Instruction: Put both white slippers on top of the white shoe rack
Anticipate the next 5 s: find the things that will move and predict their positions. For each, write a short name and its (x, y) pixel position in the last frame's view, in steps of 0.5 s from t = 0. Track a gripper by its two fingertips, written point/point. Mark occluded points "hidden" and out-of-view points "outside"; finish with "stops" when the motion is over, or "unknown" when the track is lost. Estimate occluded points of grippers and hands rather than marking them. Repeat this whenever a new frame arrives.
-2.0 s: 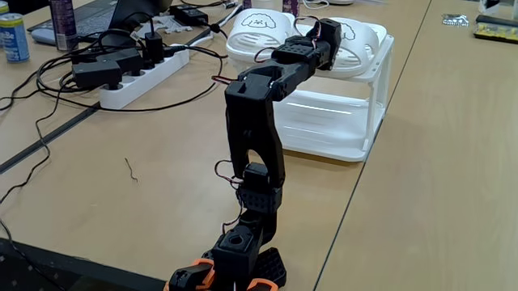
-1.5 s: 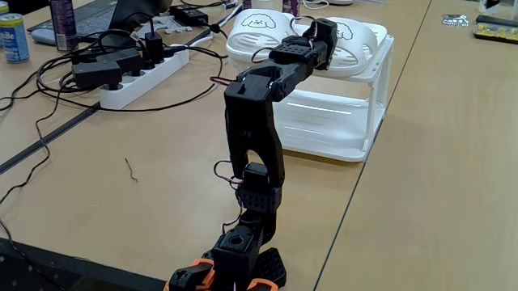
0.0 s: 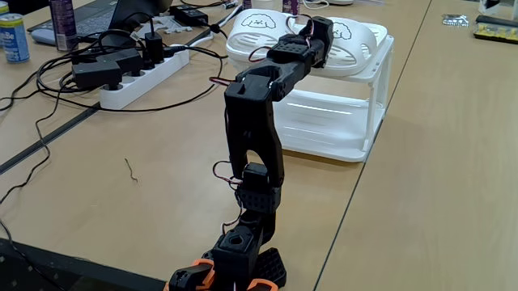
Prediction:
white slipper with dog drawing: (347, 47) (346, 46) (345, 45) (344, 44) (341, 40) (325, 36) (326, 37) (333, 41) (332, 44) stops
gripper: (333, 29)/(329, 42) (332, 26)/(328, 39) (334, 20)/(329, 33) (333, 21)/(329, 35) (335, 22)/(334, 24) (313, 17)/(313, 19) (317, 17)/(317, 19) (328, 24)/(327, 26) (327, 31)/(326, 34) (329, 30)/(324, 43) (328, 21)/(323, 35)

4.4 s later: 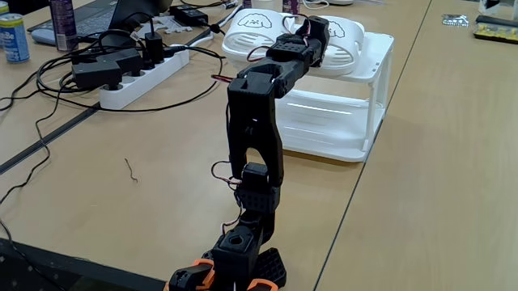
gripper: (329, 30)/(324, 44) (327, 23)/(323, 36) (336, 27)/(332, 41) (348, 23)/(343, 37) (376, 48)/(375, 50) (376, 62)/(376, 63) (362, 60)/(361, 61) (350, 57)/(349, 58) (347, 57)/(347, 58) (336, 55)/(336, 56) (335, 39)/(335, 40)

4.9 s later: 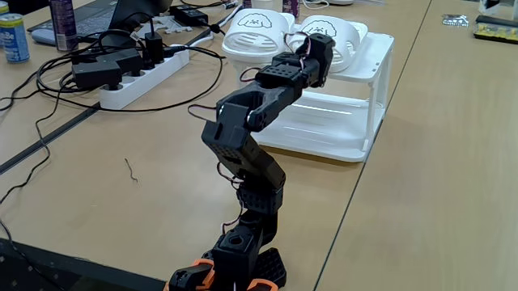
gripper: (335, 43)/(335, 44) (315, 40)/(314, 41) (292, 61)/(292, 62) (291, 77)/(291, 78) (304, 72)/(303, 73) (308, 66)/(308, 67) (310, 63)/(309, 64) (292, 40)/(292, 41) (229, 37)/(229, 39) (219, 59)/(219, 60) (233, 58)/(232, 59)

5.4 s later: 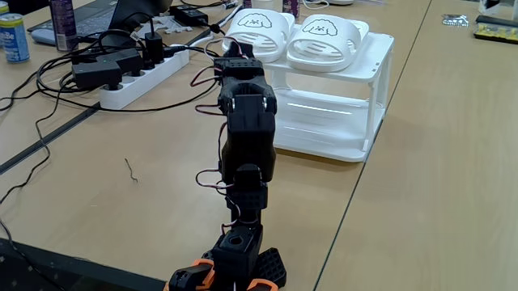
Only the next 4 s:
gripper: (238, 60)/(238, 61) (239, 57)/(239, 59) (239, 57)/(238, 58) (263, 38)/(262, 39) (298, 46)/(298, 47) (280, 7)/(280, 8) (242, 33)/(242, 32) (223, 52)/(223, 51) (222, 52)/(223, 51)

